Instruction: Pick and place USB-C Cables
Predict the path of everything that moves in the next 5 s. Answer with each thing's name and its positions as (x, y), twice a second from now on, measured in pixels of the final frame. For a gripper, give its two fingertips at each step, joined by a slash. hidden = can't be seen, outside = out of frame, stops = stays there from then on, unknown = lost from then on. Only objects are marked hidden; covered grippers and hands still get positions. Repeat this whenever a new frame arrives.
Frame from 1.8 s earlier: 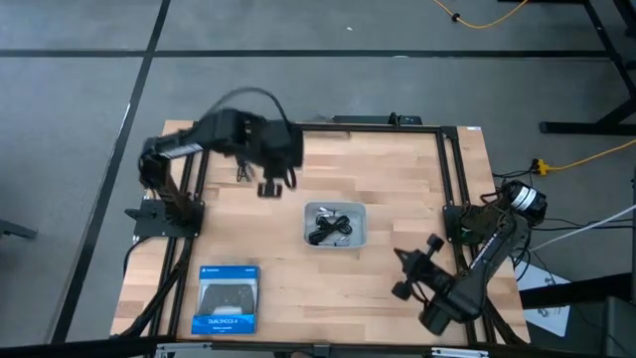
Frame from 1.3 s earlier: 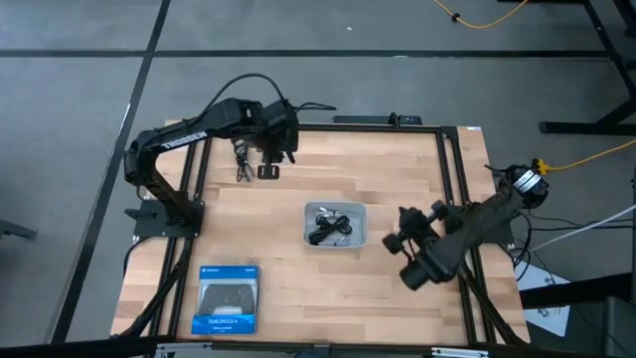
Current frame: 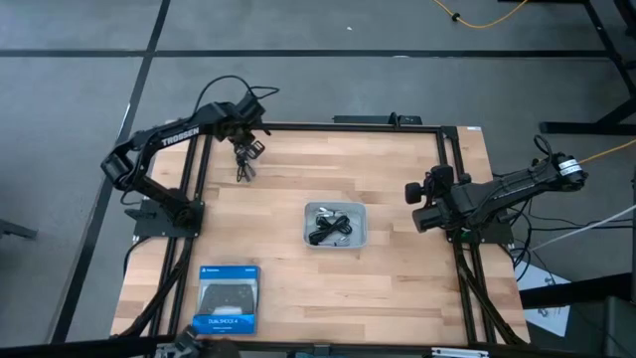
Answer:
black coiled USB-C cable: (243, 161) (243, 161) (237, 168) (240, 182) (294, 202) (331, 217) (340, 220) stops
robot's left gripper: (243, 136)/(246, 139) (245, 144)/(250, 149) (237, 158)/(242, 162) (247, 176)/(248, 176) (301, 185)/(301, 185) (344, 214)/(344, 215) (345, 220)/(344, 220) (341, 223)/(340, 226) (339, 217)/(336, 224) (335, 189)/(332, 199) (350, 178)/(349, 189)
robot's right gripper: (427, 174)/(427, 174) (426, 176)/(427, 176) (426, 176)/(427, 176) (426, 177)/(426, 176) (425, 177)/(425, 177) (425, 180)/(426, 180) (425, 182)/(426, 182) (426, 182)/(426, 182) (426, 182)/(426, 182) (425, 184)/(426, 184) (421, 196)/(421, 196)

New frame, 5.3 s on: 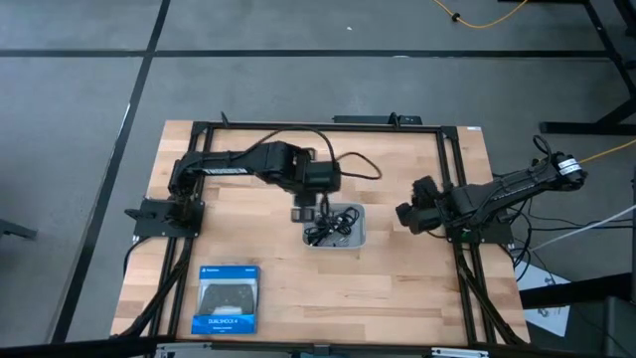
robot's left gripper: (317, 186)/(317, 196) (296, 184)/(296, 195) (278, 190)/(279, 199) (277, 204)/(276, 213) (266, 199)/(265, 207) (258, 200)/(257, 208) stops
robot's right gripper: (415, 197)/(415, 196) (402, 190)/(403, 190) (402, 186)/(402, 186) (368, 206)/(368, 205) (364, 199)/(364, 199) (376, 197)/(376, 196) (387, 191)/(387, 191) (392, 195)/(392, 195) (391, 206)/(391, 205) (391, 213)/(391, 213) (395, 213)/(395, 213)

